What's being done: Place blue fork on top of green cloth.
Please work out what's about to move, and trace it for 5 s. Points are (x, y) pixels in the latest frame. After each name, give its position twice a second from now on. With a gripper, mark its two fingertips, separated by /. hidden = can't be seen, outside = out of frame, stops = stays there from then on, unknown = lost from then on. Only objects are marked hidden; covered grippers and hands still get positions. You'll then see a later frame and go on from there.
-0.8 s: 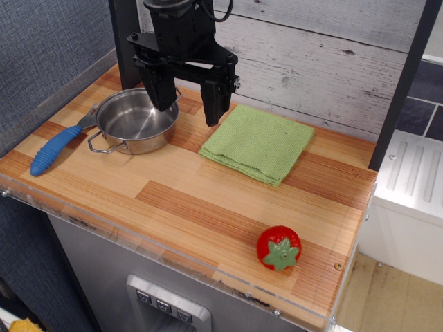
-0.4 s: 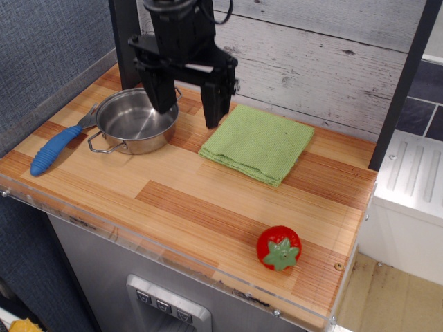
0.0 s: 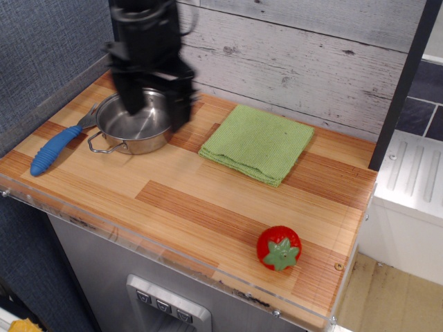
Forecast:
blue-handled fork: (62, 140) (61, 140) (60, 140) (63, 139) (84, 126) (131, 98) (178, 69) (241, 115) (246, 141) (254, 157) (254, 157)
steel pot: (137, 122) (137, 122) (137, 122) (138, 121) (144, 123) (157, 126) (170, 130) stops
black robot gripper: (135, 113)/(177, 129) (91, 130)/(132, 146) (48, 147)/(87, 162) (37, 155)/(72, 168) (63, 145)/(92, 155) (109, 119)/(131, 126) (155, 93)/(170, 96) (214, 134)/(232, 141) (219, 143)/(241, 149) (199, 129)/(241, 138) (146, 102)/(203, 109)

